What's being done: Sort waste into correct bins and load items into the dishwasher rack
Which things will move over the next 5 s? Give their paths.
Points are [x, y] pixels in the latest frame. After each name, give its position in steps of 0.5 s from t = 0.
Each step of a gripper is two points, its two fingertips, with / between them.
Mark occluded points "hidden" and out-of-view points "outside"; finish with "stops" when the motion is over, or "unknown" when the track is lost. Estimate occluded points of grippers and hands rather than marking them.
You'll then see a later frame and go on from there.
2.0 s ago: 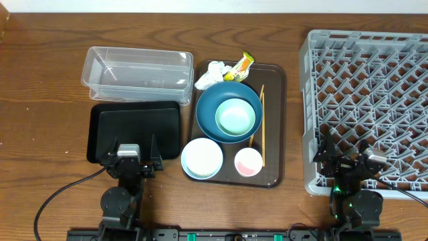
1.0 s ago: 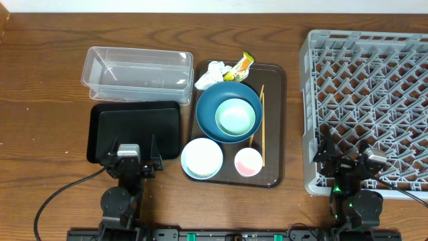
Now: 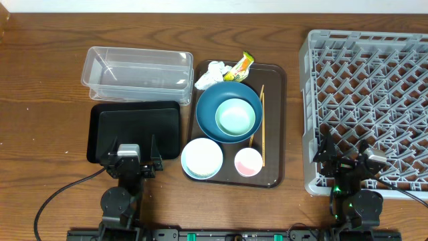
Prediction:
pink cup: [248, 162] [248, 162] [248, 162] [248, 162] [248, 162] [248, 162] [247, 160] [243, 153] [240, 133] [239, 124] [258, 120]
robot's left gripper: [119, 137]/[154, 137] [123, 136]/[157, 138] [147, 128]/[177, 140] [175, 127]/[199, 134] [209, 146]/[233, 152] [229, 157]/[254, 174] [237, 159]/[250, 167] [236, 163]/[237, 163] [224, 117]/[224, 117] [229, 125]/[229, 125] [226, 124]/[230, 125]
robot's right gripper: [328, 132]/[361, 140] [322, 133]/[354, 139] [303, 140]/[330, 138] [309, 119]/[342, 121] [299, 112]/[329, 119] [300, 113]/[328, 123] [299, 117]/[328, 128] [299, 118]/[328, 129] [274, 123]/[292, 117] [241, 139]/[246, 116] [240, 136]/[246, 122]

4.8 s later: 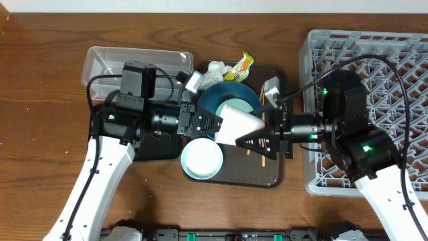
pink cup: [239, 126] [288, 111] [323, 134] [348, 155] [352, 151] stops
mint green bowl: [235, 117] [235, 117] [235, 117] [235, 117] [235, 117] [235, 117] [233, 118] [231, 119] [232, 117] [297, 98] hidden
robot's left gripper: [228, 125]/[229, 126] [226, 125]/[231, 126] [195, 129]/[217, 132] [184, 131]/[209, 133] [179, 130]/[205, 133] [148, 143]/[180, 141] [138, 148]/[172, 144] stops
robot's right gripper: [238, 139]/[241, 123] [293, 119]/[309, 120] [356, 138]/[373, 152] [341, 140]/[367, 162] [299, 116]/[322, 121] [242, 110]/[262, 106] [244, 118]/[254, 117] [246, 115]/[254, 114] [248, 117]/[248, 117] [312, 96]/[312, 96] outside

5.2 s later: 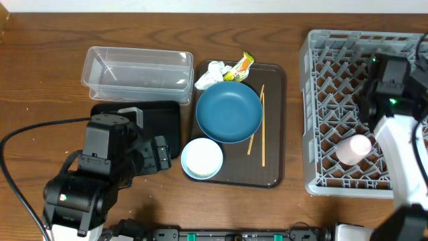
mint green bowl: hidden [386, 80] [375, 83] [367, 84] [366, 84] [366, 84] [366, 84] hidden hidden hidden hidden
dark blue plate: [229, 112] [229, 112] [229, 112] [229, 112] [228, 112] [225, 112] [252, 93] [370, 45] [401, 49] [403, 68] [403, 76]
robot's right gripper: outside [415, 79]/[415, 79] [371, 77]/[386, 75] [307, 70]/[335, 59] [248, 103]/[268, 103] [255, 120]/[256, 120] [282, 99]/[282, 99] [407, 73]/[407, 73] outside outside [392, 65]/[423, 62]

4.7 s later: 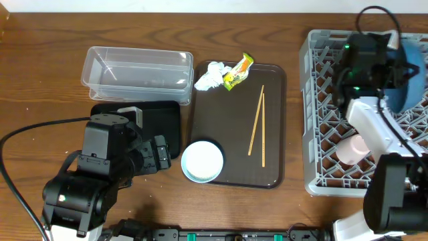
wooden chopstick: [256, 120] [256, 120] [256, 120] [256, 120] [255, 120] [269, 105] [296, 85] [307, 93] [317, 101] stops
robot's right gripper: [411, 69]/[417, 68] [378, 58]/[411, 54] [266, 94]/[293, 82] [247, 117]/[262, 118] [249, 126]/[254, 127] [254, 114]/[254, 114] [318, 94]/[318, 94] [297, 101]/[314, 99] [261, 122]/[272, 122] [259, 132]/[266, 132] [264, 133]/[264, 133]

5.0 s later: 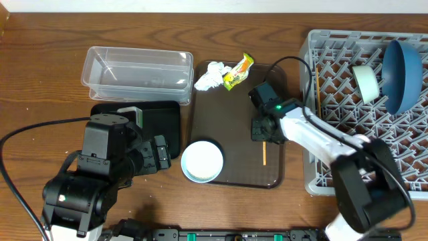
wooden chopstick: [264, 128] [323, 87] [327, 90] [320, 102] stops
robot's right gripper: [264, 133]/[264, 133] [323, 90]/[323, 90] [314, 92]/[329, 92] [266, 98]/[285, 92] [236, 112]/[265, 97] [239, 126]/[267, 113] [255, 120]/[284, 103] [317, 139]/[358, 130] [320, 153]/[358, 152] [321, 149]/[358, 150] [321, 149]/[358, 150]

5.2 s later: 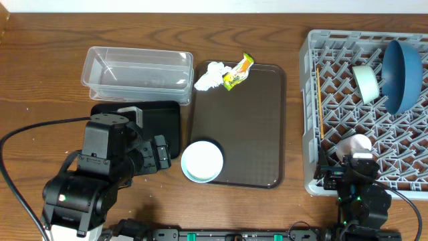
robot's left gripper: [136, 146]/[171, 143] [136, 146]/[171, 143] [136, 146]/[171, 143] [136, 146]/[171, 143] [138, 133]/[172, 130] [166, 102]/[199, 103] [210, 88]/[233, 94] [210, 79]/[230, 87] [218, 86]/[220, 86] [191, 65]/[192, 65] [182, 66]/[200, 69]
robot's right gripper: [321, 149]/[358, 150] [321, 149]/[358, 150] [329, 136]/[368, 138] stops

